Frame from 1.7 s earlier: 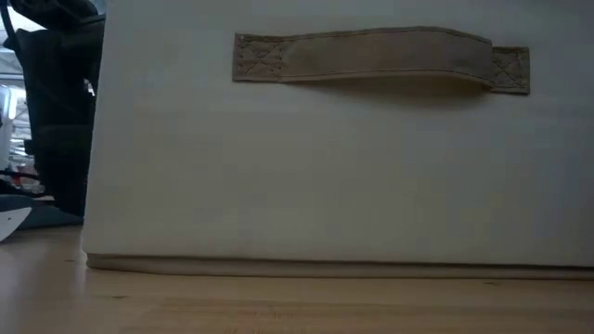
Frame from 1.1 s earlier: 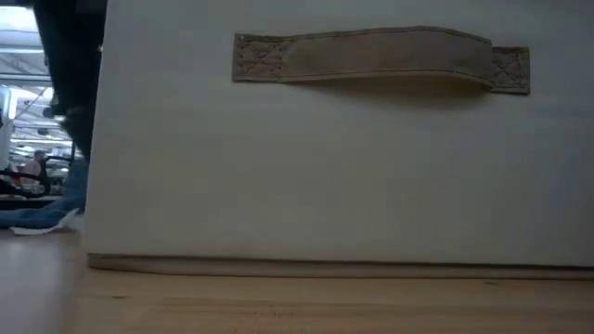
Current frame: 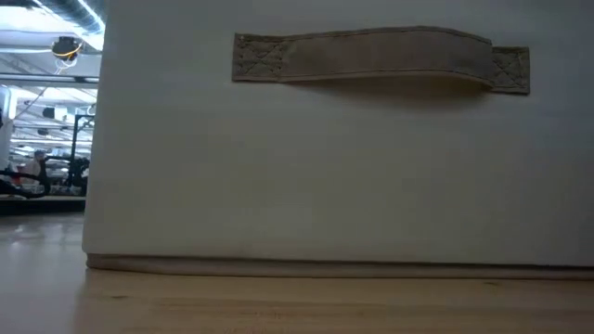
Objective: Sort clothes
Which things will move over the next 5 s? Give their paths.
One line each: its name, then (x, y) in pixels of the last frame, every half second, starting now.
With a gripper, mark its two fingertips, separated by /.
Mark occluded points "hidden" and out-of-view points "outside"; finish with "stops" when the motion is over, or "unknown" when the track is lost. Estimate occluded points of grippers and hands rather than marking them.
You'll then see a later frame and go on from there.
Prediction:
black robot gripper: outside outside outside outside outside outside outside (120, 150)/(154, 139) (125, 198)/(157, 190) (128, 212)/(144, 209) (118, 190)/(127, 187)

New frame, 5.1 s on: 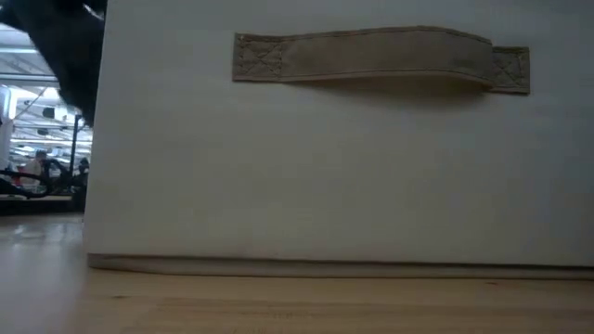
black and teal sock: (97, 199) (90, 211) (85, 219) (85, 219) (85, 219) (85, 219) (85, 219) (85, 219) (85, 219) (89, 216) (86, 207)
black robot gripper: (117, 176)/(126, 173) outside outside outside outside outside outside (126, 141)/(162, 126) (119, 178)/(156, 166) (108, 208)/(134, 203) (97, 205)/(114, 204)

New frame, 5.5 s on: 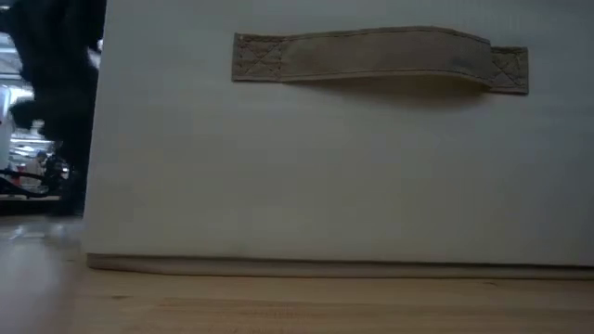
black robot gripper: (85, 183)/(97, 181) (124, 102)/(135, 98) outside outside outside outside outside outside outside outside outside

